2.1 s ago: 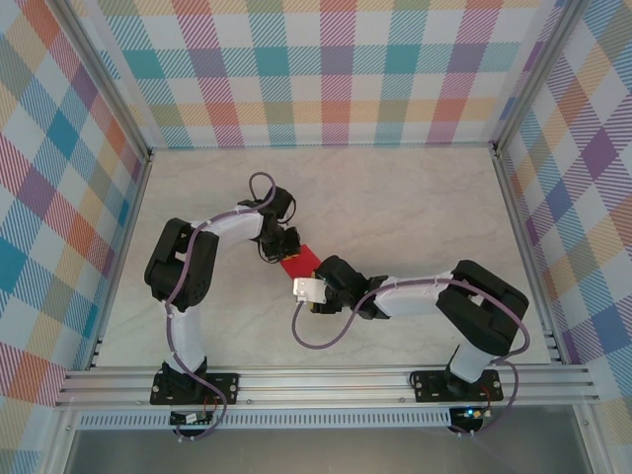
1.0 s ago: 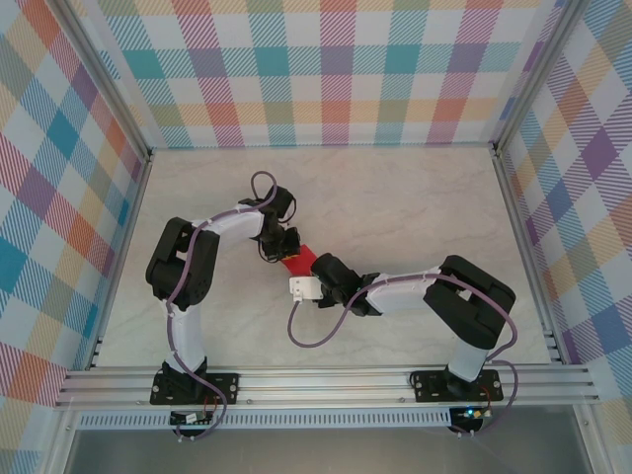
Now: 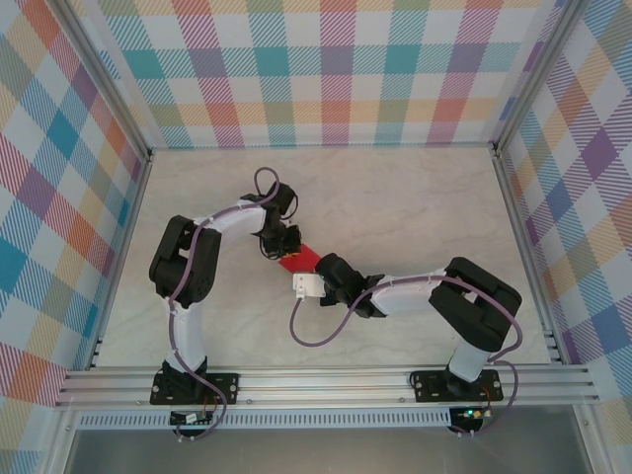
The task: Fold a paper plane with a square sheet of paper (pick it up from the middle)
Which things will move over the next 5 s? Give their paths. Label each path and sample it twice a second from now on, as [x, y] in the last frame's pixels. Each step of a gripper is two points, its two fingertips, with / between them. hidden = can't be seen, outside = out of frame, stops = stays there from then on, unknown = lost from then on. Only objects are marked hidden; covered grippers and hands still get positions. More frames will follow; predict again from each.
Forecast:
robot's left gripper: [294, 255]/[297, 254] [272, 242]/[281, 237] [279, 258]/[291, 245] [281, 261]/[292, 249] [291, 258]/[293, 256] [292, 258]/[292, 258] [292, 259]/[292, 259] [291, 261]/[292, 259] [268, 253]/[282, 241] [267, 258]/[282, 245] [274, 257]/[288, 246]
robot's right gripper: [315, 281]/[316, 273] [313, 276]/[314, 275] [311, 269]/[311, 268] [311, 267]/[311, 267] [311, 271]/[313, 268] [308, 276]/[313, 268] [305, 273]/[309, 266] [304, 271]/[306, 269] [308, 265]/[308, 265] [311, 257]/[311, 257] [310, 263]/[310, 263]

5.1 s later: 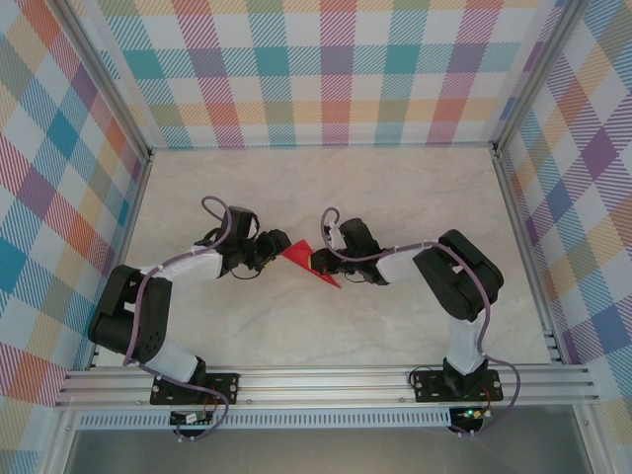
robot's left gripper: [276, 257]/[290, 245] [287, 258]/[297, 251] [299, 259]/[305, 255] stops
robot's right gripper: [310, 262]/[310, 262] [311, 263]/[311, 263] [310, 262]/[310, 262] [310, 261]/[310, 261] [311, 261]/[311, 261] [310, 261]/[311, 261] [309, 261]/[310, 261] [310, 258]/[318, 261] [315, 260]/[323, 262] [320, 267]/[321, 267] [322, 270]/[323, 270]

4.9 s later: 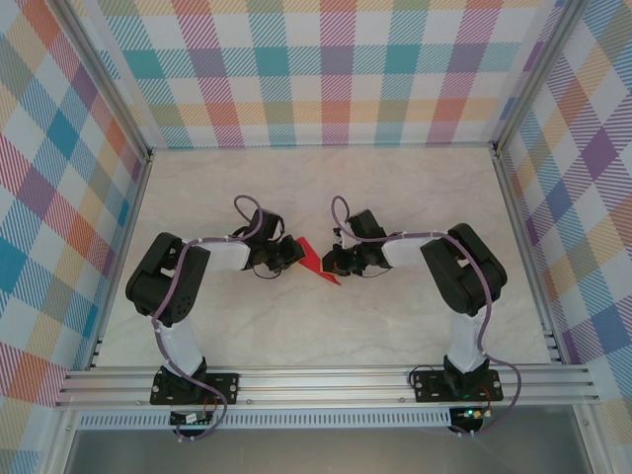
robot's left gripper: [300, 258]/[303, 256] [302, 254]/[309, 249] [311, 262]/[316, 259] [309, 263]/[312, 261] stops

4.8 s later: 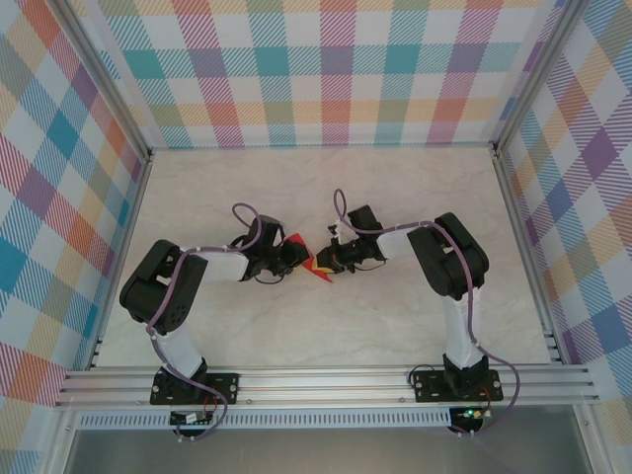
robot's right gripper: [313, 268]/[313, 268] [314, 268]/[314, 268] [318, 265]/[321, 267] [320, 271]/[323, 273] [323, 273]/[324, 273] [324, 274]/[324, 274] [323, 273]/[324, 274] [321, 271]/[325, 273] [319, 276]/[323, 277] [316, 272]/[321, 273] [317, 274]/[318, 274]

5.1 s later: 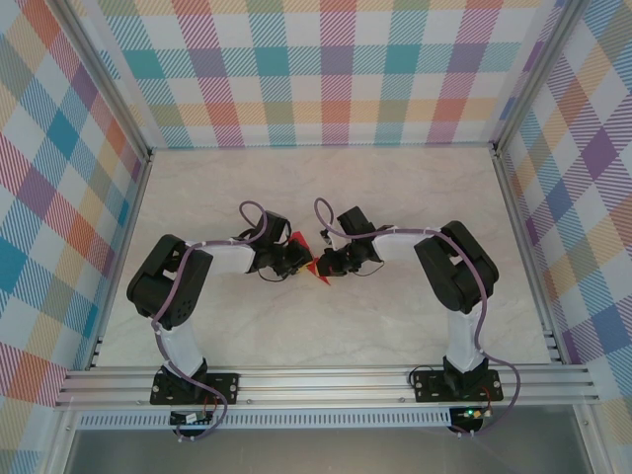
robot's right gripper: [317, 274]/[317, 274] [315, 269]/[315, 269] [315, 272]/[315, 272] [316, 271]/[316, 271] [317, 271]/[319, 271] [326, 267]/[334, 268] [325, 268]/[331, 268] [318, 271]/[319, 271] stops

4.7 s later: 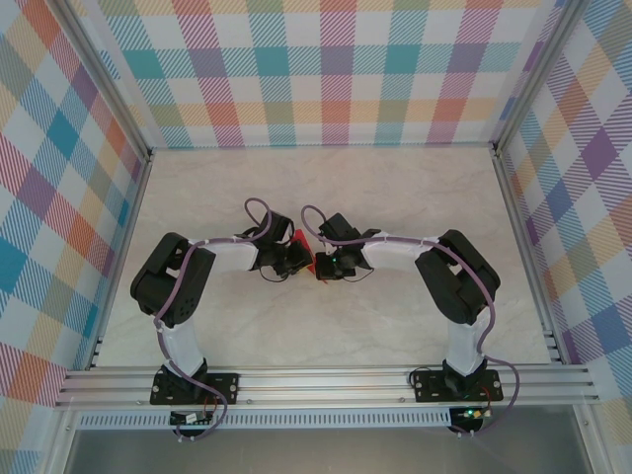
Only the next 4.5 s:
robot's left gripper: [308, 265]/[311, 264] [308, 265]/[310, 264] [308, 265]/[310, 264] [308, 265]/[310, 264] [308, 265]/[310, 263] [308, 265]/[310, 263] [308, 264]/[310, 263] [305, 262]/[308, 260] [293, 250]/[296, 248] [281, 236]/[284, 234]
robot's right gripper: [320, 274]/[321, 274] [317, 273]/[318, 273] [319, 279]/[320, 279] [321, 280]/[322, 280] [327, 281]/[333, 281] [318, 274]/[323, 273] [317, 277]/[319, 277] stops

